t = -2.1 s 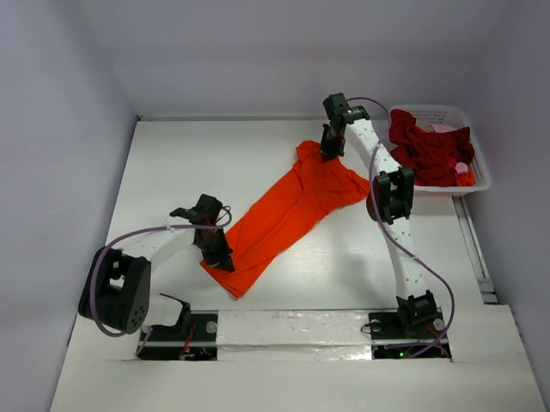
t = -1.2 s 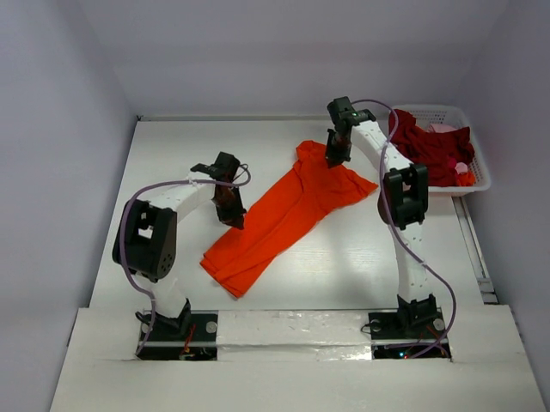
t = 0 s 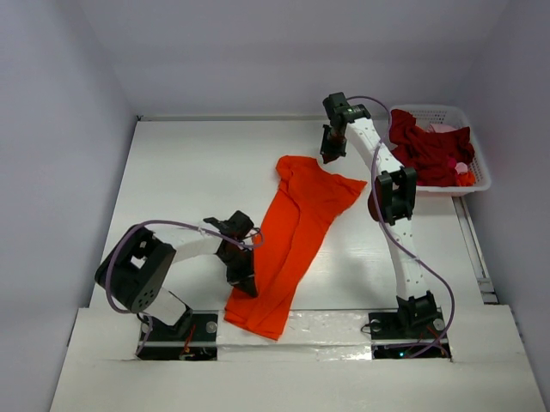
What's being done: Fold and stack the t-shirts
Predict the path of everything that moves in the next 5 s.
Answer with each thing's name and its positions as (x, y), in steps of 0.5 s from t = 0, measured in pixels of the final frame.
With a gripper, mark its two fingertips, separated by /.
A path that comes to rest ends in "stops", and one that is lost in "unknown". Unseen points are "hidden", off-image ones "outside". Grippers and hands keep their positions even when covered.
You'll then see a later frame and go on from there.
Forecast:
orange t-shirt: (294, 238) (301, 244) (308, 250) (304, 255) (301, 260) (301, 260) (301, 260) (301, 259) (297, 251) (288, 235) (282, 225)
robot's left gripper: (254, 295)/(256, 294) (269, 309)/(270, 309) (285, 313)/(287, 313) (268, 328)/(270, 328) (270, 253)/(272, 253) (279, 189)/(281, 189) (286, 179)/(288, 179) (289, 187)/(291, 187) (286, 180)/(287, 180) (269, 165)/(270, 165) (256, 161)/(257, 160)
robot's right gripper: (326, 162)/(326, 162) (326, 162)/(326, 162) (327, 156)/(327, 156) (327, 156)/(327, 156) (328, 151)/(328, 151) (342, 156)/(342, 156) (346, 164)/(346, 164) (346, 164)/(346, 164) (345, 164)/(345, 164) (344, 172)/(344, 172) (341, 172)/(341, 172)

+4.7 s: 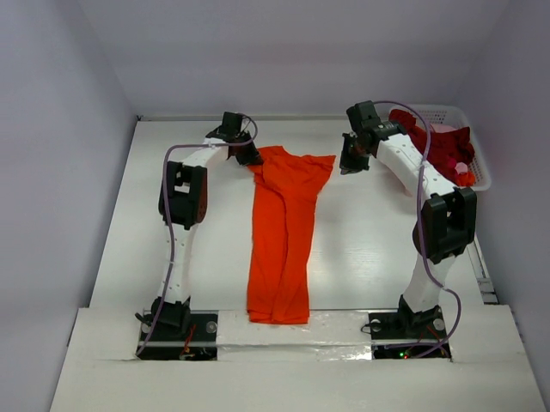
orange t-shirt: (284, 228) (280, 222) (278, 217) stops
robot's left gripper: (261, 163)/(262, 162) (255, 160)/(257, 160) (252, 153)/(253, 152) (236, 161)/(245, 155) (204, 161)/(227, 145) (225, 231)/(246, 219) (238, 222)/(256, 217) (236, 220)/(254, 215) (222, 262)/(247, 249) (242, 286)/(263, 272) (239, 291)/(264, 280)
robot's right gripper: (343, 172)/(343, 172) (341, 172)/(341, 172) (340, 173)/(340, 173) (338, 171)/(338, 171) (327, 170)/(343, 172) (302, 229)/(323, 228) (292, 235)/(304, 236) (311, 213)/(326, 212) (311, 245)/(330, 245) (295, 262)/(315, 263) (290, 271)/(310, 271)

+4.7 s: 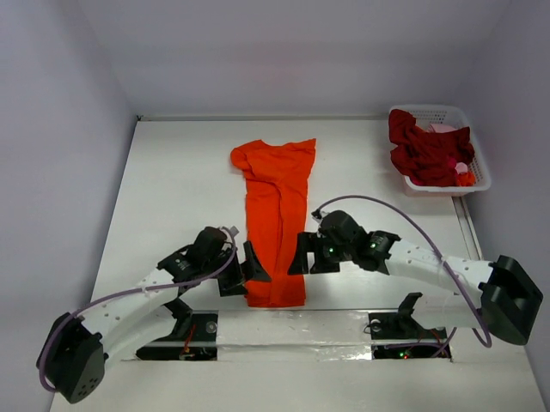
robot's left gripper: (247, 290)/(270, 278) (238, 293)/(263, 283) (251, 305)/(279, 297) (240, 303)/(267, 294) (241, 304)/(267, 295) (239, 307)/(265, 296) (241, 305)/(266, 294) (243, 303)/(264, 294) (248, 301)/(259, 296) stops
robot's right gripper: (288, 272)/(309, 271) (293, 274)/(314, 275) (293, 279)/(314, 280) (294, 285)/(315, 285) (292, 281)/(312, 281) (287, 280)/(309, 280) (287, 290)/(308, 290) (280, 302)/(302, 300) (291, 300)/(308, 300) (290, 300)/(302, 299) (292, 299)/(302, 299)

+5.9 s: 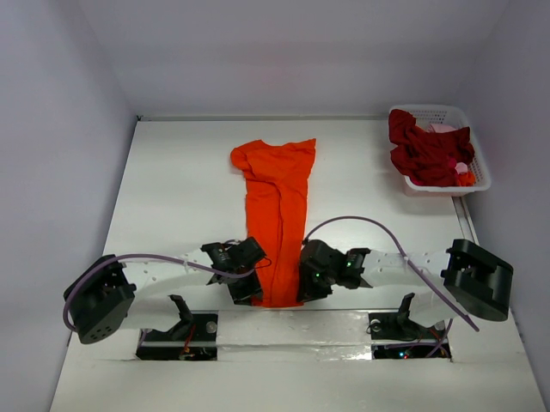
orange t-shirt: (275, 217) (275, 217) (275, 217) (276, 216) (276, 212) (275, 205) (274, 200) (274, 197) (274, 195) stops
robot's left gripper: (252, 302)/(261, 299) (252, 302)/(257, 300) (253, 302)/(255, 301) (255, 298)/(257, 297) (255, 286)/(257, 285) (247, 263)/(249, 263) (244, 251)/(246, 250) (243, 233)/(245, 232) (240, 226)/(242, 226) (242, 213)/(243, 212) (244, 209)/(246, 208)
robot's right gripper: (297, 299)/(301, 299) (297, 299)/(300, 299) (298, 299)/(299, 299) (299, 296)/(299, 296) (300, 285)/(300, 285) (299, 266)/(299, 266) (297, 255)/(297, 255) (298, 242)/(298, 242) (297, 230)/(297, 230) (298, 222)/(298, 222) (296, 215)/(296, 215)

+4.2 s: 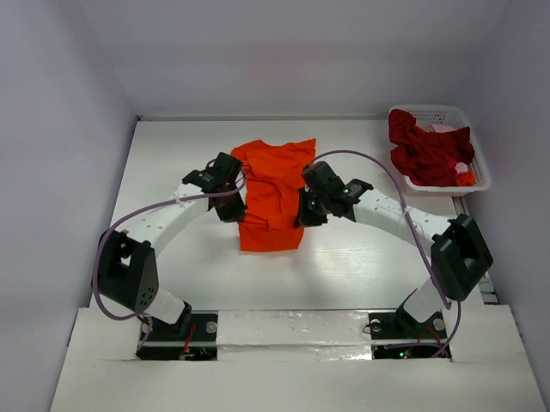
robot's left gripper: (241, 219)/(242, 218) (242, 214)/(244, 213) (246, 206)/(248, 205) (246, 202)/(248, 201) (248, 199)/(249, 198) (246, 200)/(249, 199) (245, 196)/(247, 195) (241, 195)/(244, 194) (239, 192)/(242, 190) (245, 187)/(247, 187) (256, 206)/(258, 205)
robot's right gripper: (297, 224)/(297, 224) (297, 219)/(297, 219) (298, 215)/(298, 215) (295, 208)/(295, 208) (293, 205)/(293, 205) (293, 206)/(293, 206) (294, 203)/(294, 203) (295, 199)/(295, 199) (290, 190)/(310, 193) (301, 182)/(301, 182) (300, 194)/(300, 194)

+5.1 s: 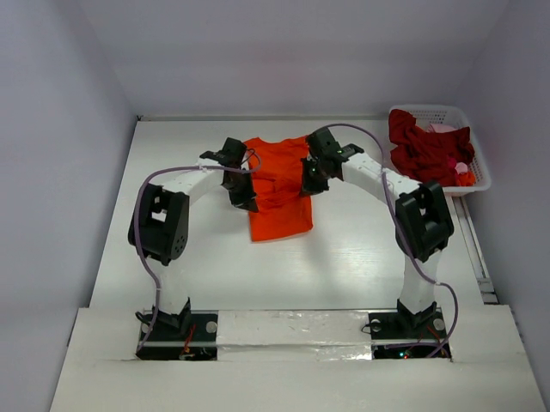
robot's left gripper: (256, 210)/(258, 210) (258, 215)/(259, 215) (261, 203)/(263, 203) (260, 202)/(262, 202) (252, 198)/(254, 198) (252, 198)/(253, 197) (252, 198)/(253, 197) (252, 198)/(253, 197) (252, 198)/(253, 197) (229, 188)/(248, 179) (214, 148)/(231, 136)
robot's right gripper: (300, 196)/(300, 196) (298, 203)/(298, 203) (291, 185)/(291, 185) (291, 190)/(291, 190) (292, 179)/(292, 179) (292, 200)/(292, 200) (281, 194)/(281, 194) (279, 191)/(279, 191) (283, 182)/(283, 182) (303, 169)/(304, 169) (321, 128)/(336, 132)

